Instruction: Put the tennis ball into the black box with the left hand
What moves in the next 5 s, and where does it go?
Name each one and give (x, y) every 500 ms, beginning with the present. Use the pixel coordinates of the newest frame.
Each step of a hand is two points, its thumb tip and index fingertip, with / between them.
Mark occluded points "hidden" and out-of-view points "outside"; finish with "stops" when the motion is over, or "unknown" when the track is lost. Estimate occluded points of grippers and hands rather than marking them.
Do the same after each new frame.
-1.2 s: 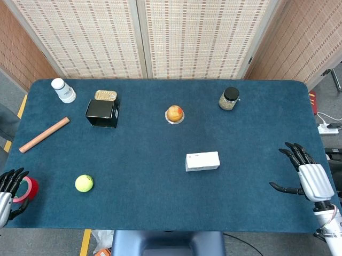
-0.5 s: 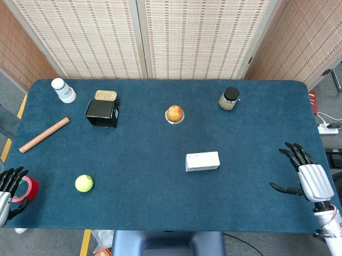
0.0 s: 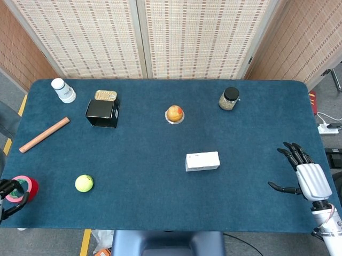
yellow tennis ball: (84, 183) (84, 183) (84, 183) (84, 183) (84, 183) (84, 182) (86, 176) (90, 166) (92, 154) (97, 141) (104, 125)
left robot hand: (28, 193)/(24, 192) (32, 208)/(28, 213) (66, 210)/(62, 214) (75, 202)/(70, 207) (85, 203)/(80, 208) (94, 200)/(89, 206) (96, 188)/(91, 193) (102, 178)/(97, 182) (103, 166)/(98, 170) (106, 155)/(102, 157) (112, 148)/(107, 139)
right robot hand: (268, 182)/(277, 149) (267, 183)/(276, 149) (267, 183)/(276, 150) (268, 182)/(277, 149) (271, 178)/(280, 145) (271, 178)/(280, 145) (271, 177)/(280, 144) (272, 176)/(282, 143) (271, 175)/(281, 143) (268, 174)/(278, 143) (266, 175)/(274, 144)

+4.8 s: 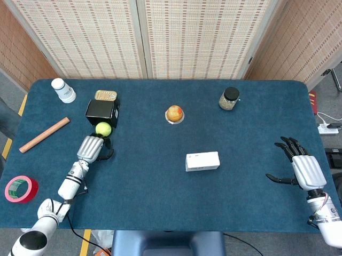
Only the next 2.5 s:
yellow tennis ball: (103, 129) (104, 116) stops
left robot hand: (113, 149)/(109, 146) (110, 146)/(103, 124) (110, 148)/(107, 127) (109, 148)/(106, 127) (102, 152)/(99, 130) (58, 180)/(54, 175)

